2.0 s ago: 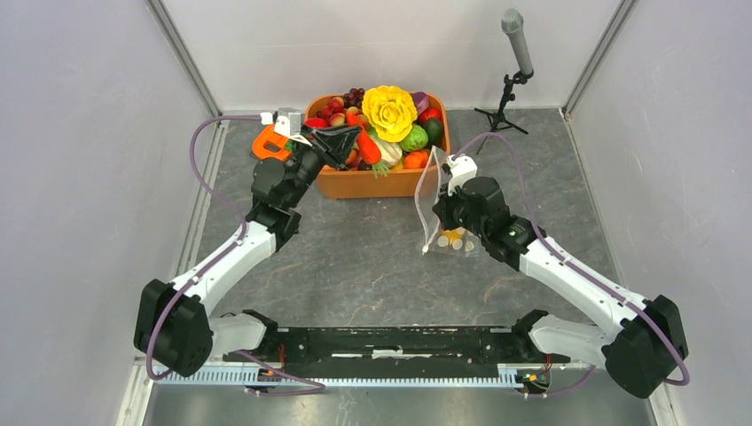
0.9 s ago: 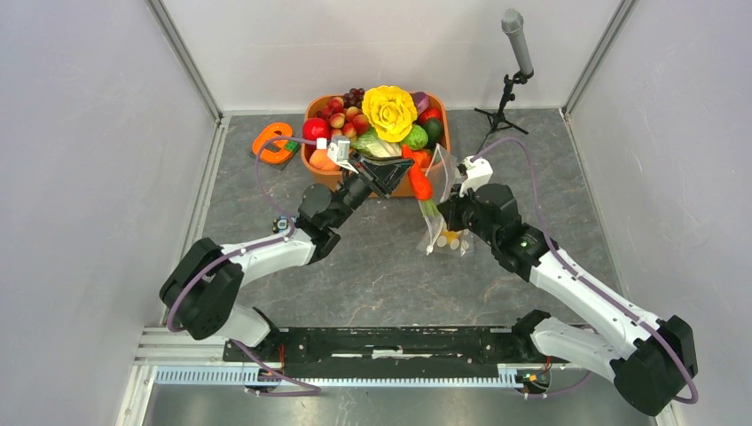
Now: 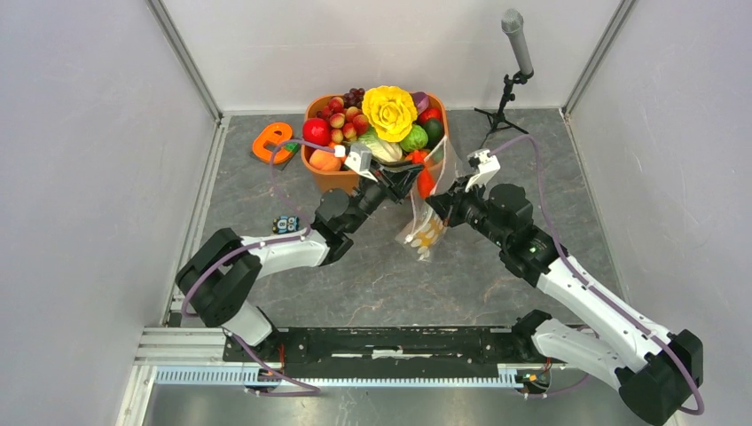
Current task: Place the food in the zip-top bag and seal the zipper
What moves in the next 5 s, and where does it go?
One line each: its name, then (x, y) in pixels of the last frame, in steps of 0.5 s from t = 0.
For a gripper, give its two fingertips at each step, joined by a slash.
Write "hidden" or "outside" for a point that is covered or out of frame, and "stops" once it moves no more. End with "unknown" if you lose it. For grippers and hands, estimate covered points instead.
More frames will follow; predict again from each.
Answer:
clear polka-dot zip-top bag: (430, 206) (436, 218) stops
orange toy carrot: (425, 188) (435, 213) stops
red toy apple: (316, 129) (316, 129) (316, 129) (316, 129) (316, 129) (316, 129) hidden (316, 120) (342, 125) (401, 154) (431, 176)
robot's left gripper: (419, 161)/(423, 163) (416, 164)/(436, 179) (382, 148)/(412, 163) (314, 134)/(347, 136) (301, 124)/(333, 123) (300, 132)/(327, 130) (304, 132)/(325, 132) (300, 128)/(321, 126) (321, 117)/(340, 117) (406, 164)/(419, 173) (419, 174)/(434, 182)
robot's right gripper: (427, 197)/(427, 197) (437, 191)/(437, 191) (447, 192)/(447, 192) (446, 193)/(446, 193) (443, 198)/(443, 198) stops

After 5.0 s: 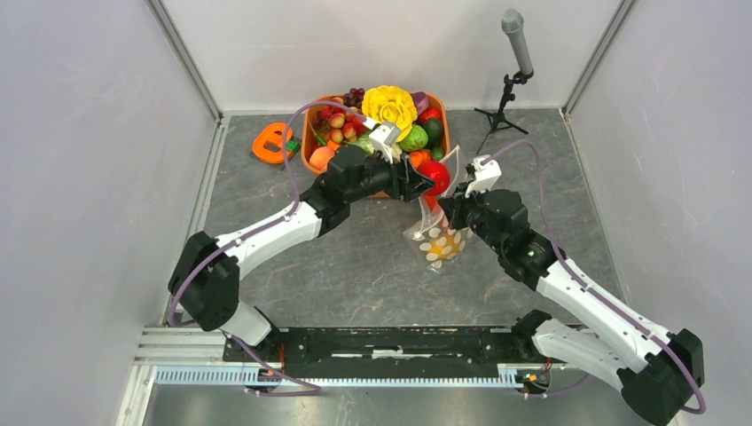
red toy apple: (434, 178) (431, 173) (440, 178) (467, 228) stops
bumpy light green fruit: (414, 138) (414, 138) (414, 138) (414, 138) (414, 138) (414, 138) (414, 138) (414, 138) (410, 142) (413, 155) (430, 161)
robot's left gripper: (419, 174)/(434, 182) (417, 169)/(434, 178) (427, 174)/(445, 186) (422, 169)/(446, 186) (405, 136)/(434, 148) (401, 143)/(428, 147) (398, 145)/(425, 144) (403, 139)/(425, 138) (396, 143)/(418, 143) (400, 153)/(420, 157) (424, 161)/(439, 172)
robot's right gripper: (440, 199)/(440, 199) (442, 198)/(442, 198) (444, 194)/(444, 194) (450, 192)/(450, 192) (458, 193)/(458, 193) (459, 195)/(459, 195) (459, 195)/(459, 195) (458, 196)/(458, 196) stops

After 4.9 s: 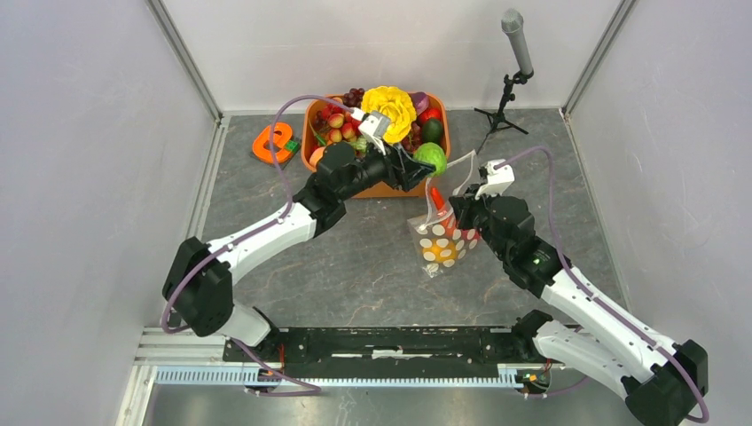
bumpy light green fruit: (429, 159) (437, 174) (442, 188) (445, 202) (454, 209) (461, 209) stops
robot's left gripper: (419, 157)/(435, 167) (434, 172)/(448, 186) (431, 176)/(447, 189) (432, 174)/(451, 189) (432, 171)/(453, 188) (423, 126)/(450, 138) (427, 127)/(447, 134) (423, 121)/(444, 128) (422, 124)/(443, 133) (425, 128)/(439, 134) (416, 131)/(430, 138)
robot's right gripper: (452, 196)/(452, 196) (454, 196)/(454, 196) (447, 195)/(447, 195) (451, 194)/(451, 194) (455, 195)/(455, 195) (464, 195)/(464, 195) stops

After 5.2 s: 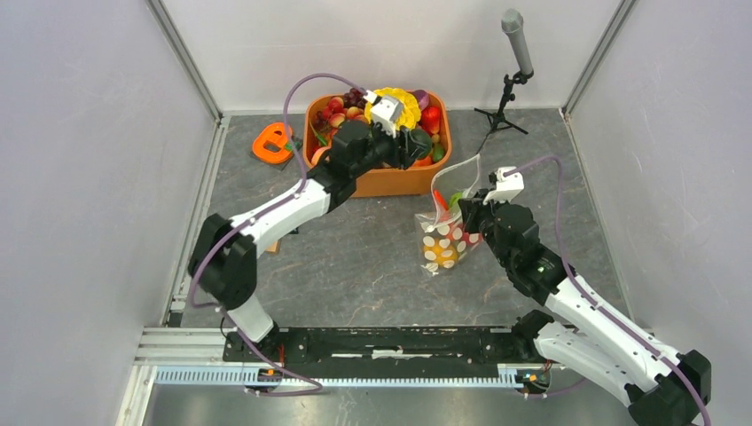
dark green avocado: (417, 144) (433, 166) (442, 181) (443, 201) (448, 234) stops
robot's left gripper: (412, 138)/(426, 145) (428, 163)/(437, 172) (435, 174)/(445, 182) (436, 172)/(451, 184) (411, 155)/(436, 172) (340, 145)/(370, 147) (317, 152)/(348, 151) (316, 152)/(346, 154) (323, 155)/(349, 156) (324, 155)/(353, 158) (323, 158)/(352, 164)

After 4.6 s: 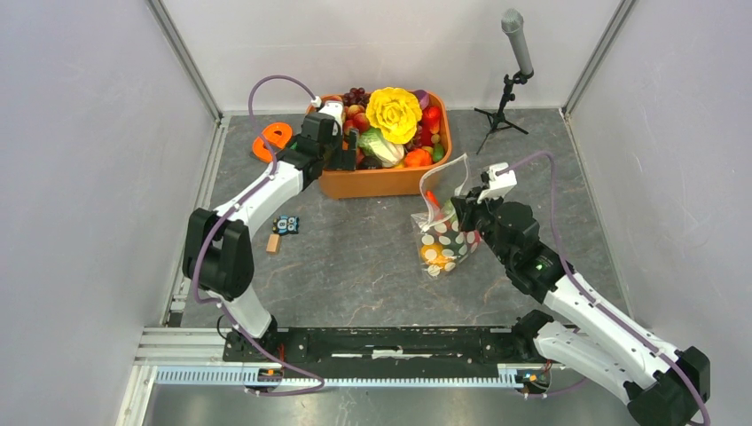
toy peach: hidden hidden (329, 164) (349, 161) (402, 168) (433, 180) (440, 190) (443, 201) (449, 208) stops
robot's left gripper: (323, 156)/(353, 159) (323, 158)/(352, 164) (324, 158)/(348, 163) (328, 145)/(353, 148) (402, 151)/(419, 161) (427, 161)/(443, 170) (427, 177)/(446, 187) (426, 171)/(448, 185) (390, 143)/(419, 158) (336, 143)/(367, 147) (339, 147)/(368, 149)

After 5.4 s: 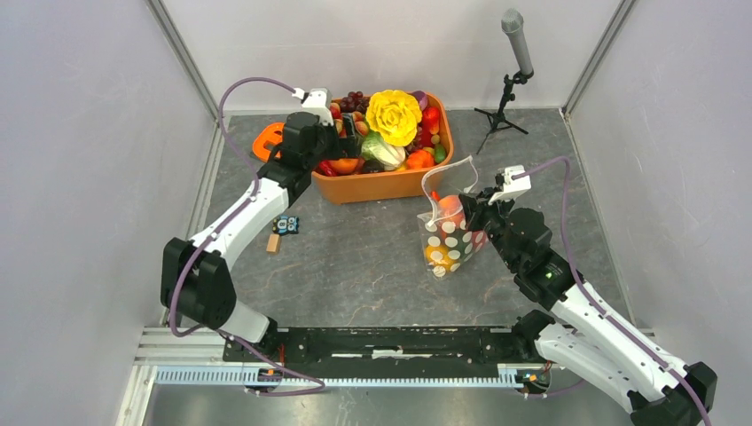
bunch of small red fruits: (344, 122) (344, 122) (344, 122) (347, 125) (345, 135) (341, 147) (338, 158) (336, 164) stops
robot's left gripper: (332, 137)/(361, 137) (313, 139)/(337, 126) (314, 143)/(332, 126) (336, 134)/(346, 127) (359, 140)/(370, 138) (380, 164)/(397, 164) (369, 149)/(391, 151) (320, 121)/(348, 114) (319, 130)/(338, 118) (312, 134)/(327, 120) (311, 141)/(325, 127)

